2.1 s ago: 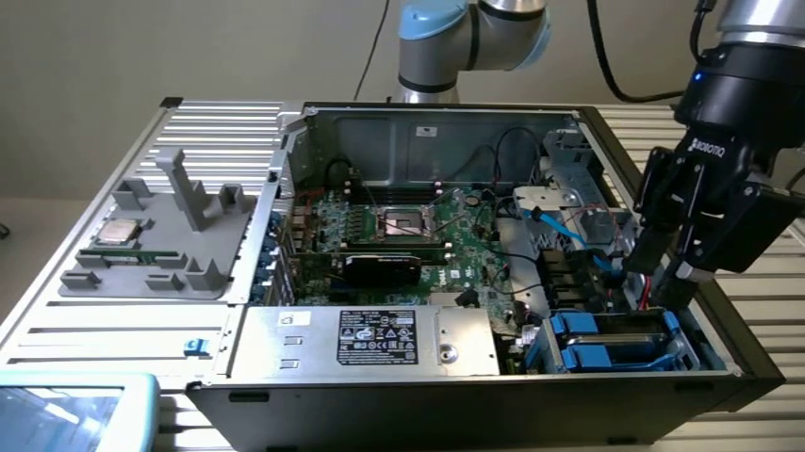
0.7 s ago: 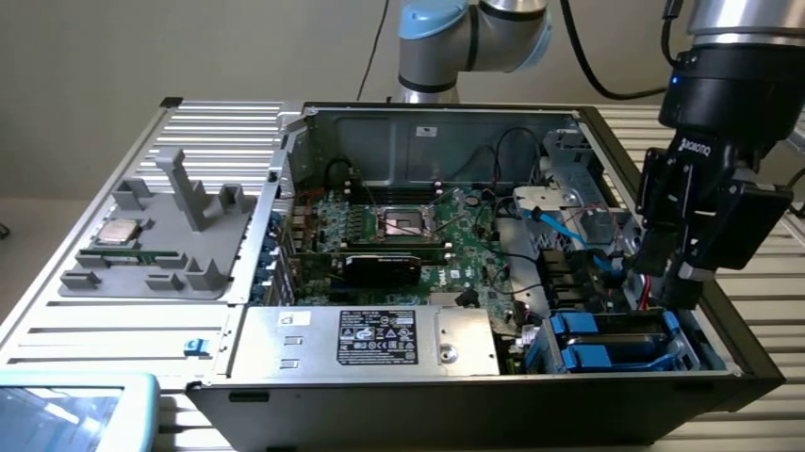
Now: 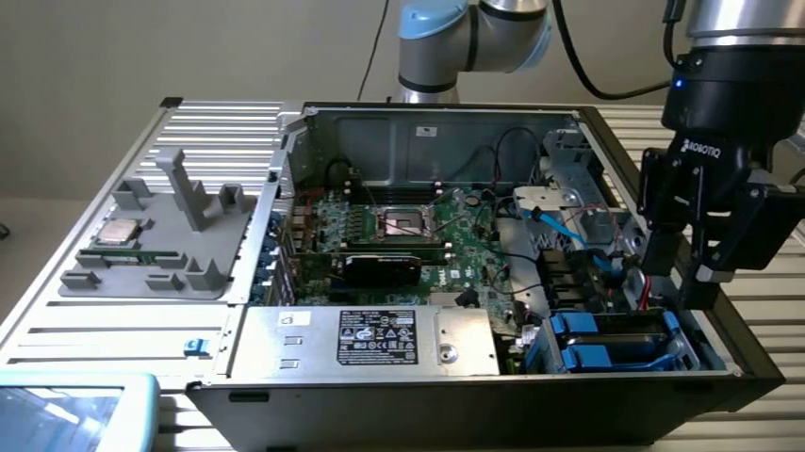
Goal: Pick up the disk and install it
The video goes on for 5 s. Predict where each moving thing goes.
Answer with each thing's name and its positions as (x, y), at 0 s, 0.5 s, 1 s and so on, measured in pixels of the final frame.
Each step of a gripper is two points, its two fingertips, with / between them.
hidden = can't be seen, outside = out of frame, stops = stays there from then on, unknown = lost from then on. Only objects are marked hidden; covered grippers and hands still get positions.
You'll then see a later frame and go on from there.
gripper: (692, 305)/(657, 274) (694, 305)/(656, 274) (699, 305)/(658, 274) (694, 304)/(654, 273) (679, 301)/(641, 271) (672, 290)/(636, 261) (667, 288)/(633, 260) (665, 288)/(631, 260) (663, 288)/(629, 260) (656, 288)/(625, 260) (649, 289)/(619, 261)

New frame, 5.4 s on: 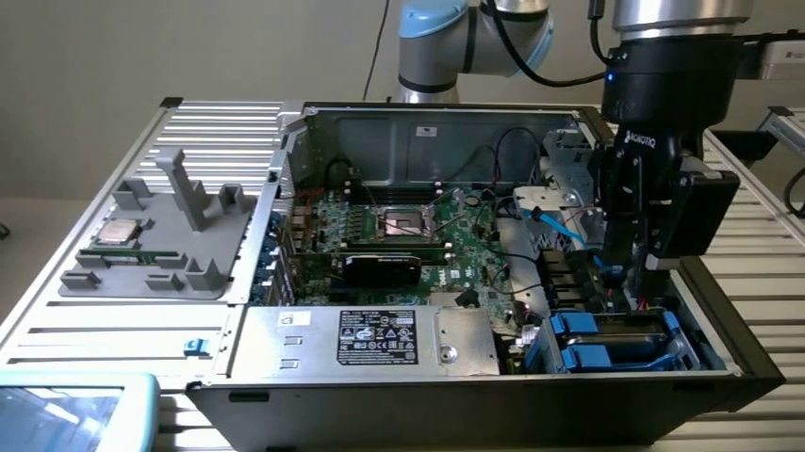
gripper: (646, 295)/(616, 266) (646, 303)/(616, 270) (646, 303)/(616, 270) (644, 301)/(616, 272) (638, 297)/(615, 270) (634, 292)/(615, 268) (625, 287)/(610, 266) stops

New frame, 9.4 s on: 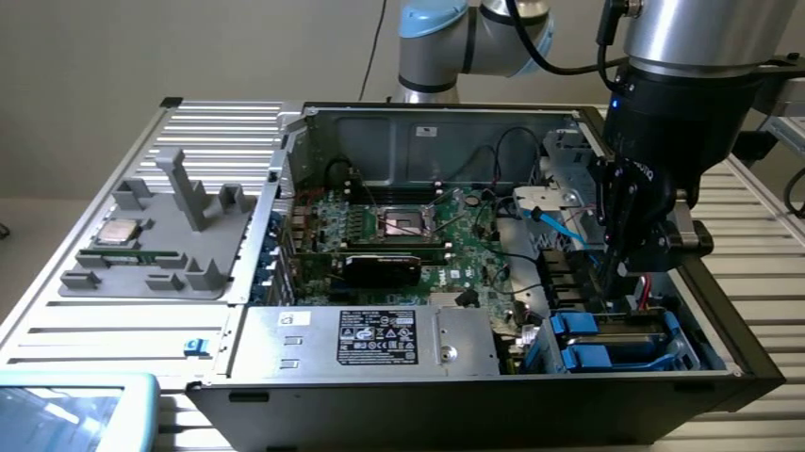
gripper: (616, 289)/(613, 284) (616, 289)/(613, 284) (616, 289)/(613, 284) (616, 291)/(613, 286) (612, 291)/(609, 286) (612, 292)/(609, 287) (614, 292)/(611, 287) (620, 292)/(617, 287) (623, 294)/(620, 289) (625, 300)/(621, 295) (625, 306)/(622, 302)

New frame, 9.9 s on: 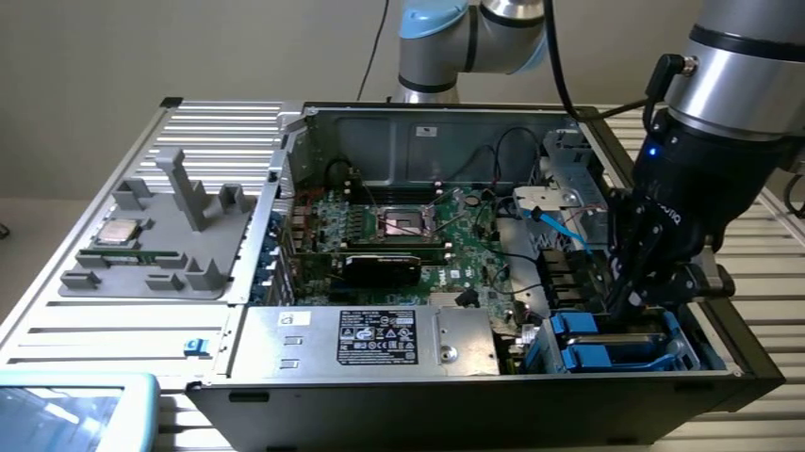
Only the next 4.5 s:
gripper: (623, 314)/(620, 309) (622, 315)/(619, 310) (621, 315)/(618, 310) (630, 315)/(619, 297) (644, 320)/(616, 277) (645, 320)/(616, 277) (644, 320)/(616, 277) (644, 320)/(616, 277) (649, 314)/(619, 271) (655, 305)/(626, 264)

